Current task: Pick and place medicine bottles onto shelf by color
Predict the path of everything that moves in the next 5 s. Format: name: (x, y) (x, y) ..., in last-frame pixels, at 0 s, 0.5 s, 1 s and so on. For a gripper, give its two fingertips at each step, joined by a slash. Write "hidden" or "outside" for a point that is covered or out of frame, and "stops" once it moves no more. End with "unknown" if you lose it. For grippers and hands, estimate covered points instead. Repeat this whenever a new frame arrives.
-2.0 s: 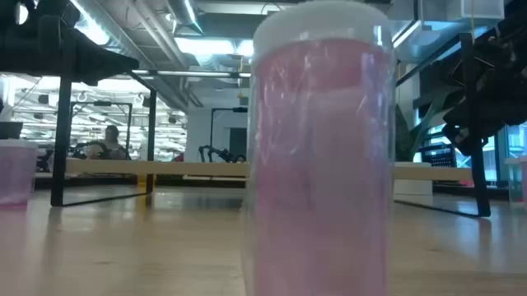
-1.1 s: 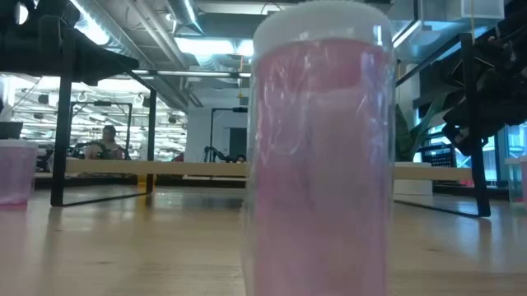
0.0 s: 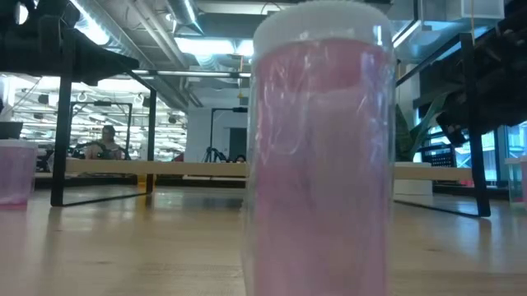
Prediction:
robot's left gripper: (137, 64)/(137, 64) (137, 64)/(137, 64) (137, 64)/(137, 64) (137, 64)/(137, 64) (135, 37)/(135, 37) outside outside (127, 17)/(127, 17) (86, 3)/(86, 3) outside outside
robot's right gripper: (453, 106)/(452, 107) (515, 63)/(513, 64) (509, 43)/(507, 44) (462, 57)/(460, 58) (455, 59)/(454, 59) (453, 56)/(451, 57) (414, 17)/(414, 18) (377, 3)/(377, 3) (361, 14)/(361, 14) stops

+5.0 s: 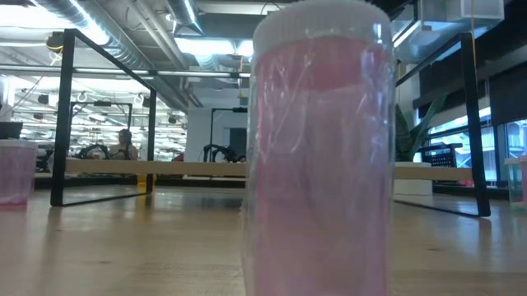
robot's left gripper: outside outside outside outside (7, 16)/outside outside outside outside outside outside outside

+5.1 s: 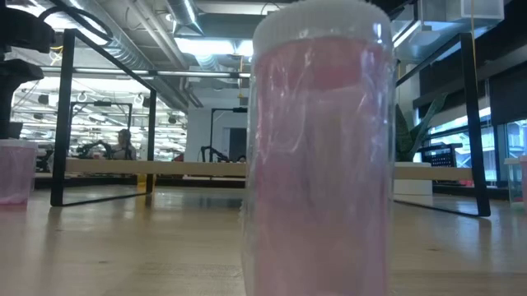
green medicine bottle: hidden hidden hidden hidden hidden hidden (25, 2) (74, 25) (135, 53) (197, 82) (190, 122)
robot's left gripper: outside outside outside outside outside outside outside outside (191, 32)/(186, 28) (198, 78)/(193, 76) (191, 118)/(186, 118)
robot's right gripper: (359, 17)/(359, 17) (359, 17)/(359, 17) (359, 16)/(359, 17) (359, 17)/(359, 17) (359, 16)/(359, 17) (359, 16)/(359, 17) (359, 16)/(359, 17) (359, 17)/(359, 17) (359, 16)/(359, 17) (353, 12)/(353, 12) (335, 7)/(335, 8)

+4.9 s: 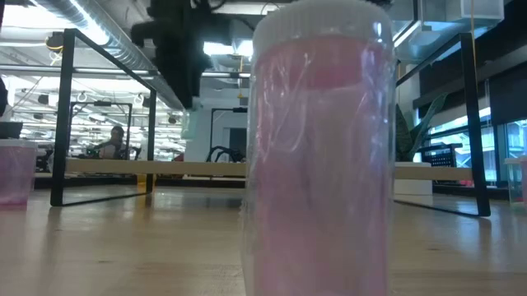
green medicine bottle: (190, 118) (189, 135) (187, 142) (185, 143) stops
robot's left gripper: (193, 113)/(189, 113) (192, 126)/(188, 126) (190, 132)/(188, 132) (186, 134)/(185, 134) (185, 140)/(184, 140) (180, 142)/(178, 143) (181, 139)/(177, 141) (189, 108)/(186, 107) (171, 48)/(160, 34) outside outside

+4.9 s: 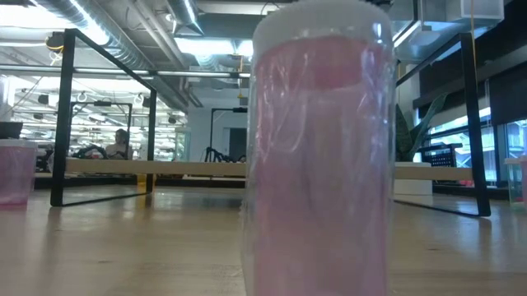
pink medicine bottle: (12, 173) (12, 173) (12, 173) (12, 173) (12, 173) (12, 173) (12, 173) (7, 171) hidden hidden (196, 1)
robot's left gripper: outside outside outside (24, 140)/outside (32, 155)/(3, 158) (29, 155)/(8, 158) (21, 157)/(7, 158) (4, 156)/outside outside outside outside

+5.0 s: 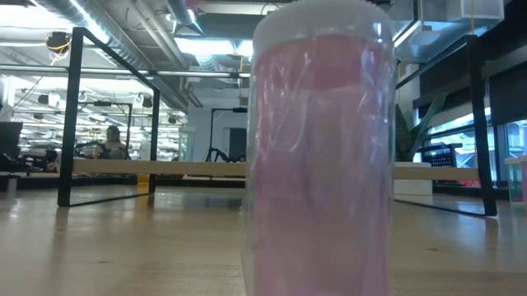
pink medicine bottle: (196, 1) (223, 55) (239, 104) (238, 129) (240, 140) (242, 144) stops
robot's left gripper: outside (234, 48)/(233, 42) (238, 100)/(238, 99) (237, 123)/(238, 122) (236, 132)/(237, 132) (241, 136)/(242, 136) (241, 137)/(242, 137) (240, 137)/(243, 138) (235, 127)/(240, 126) (230, 65)/(231, 56) (174, 15)/outside

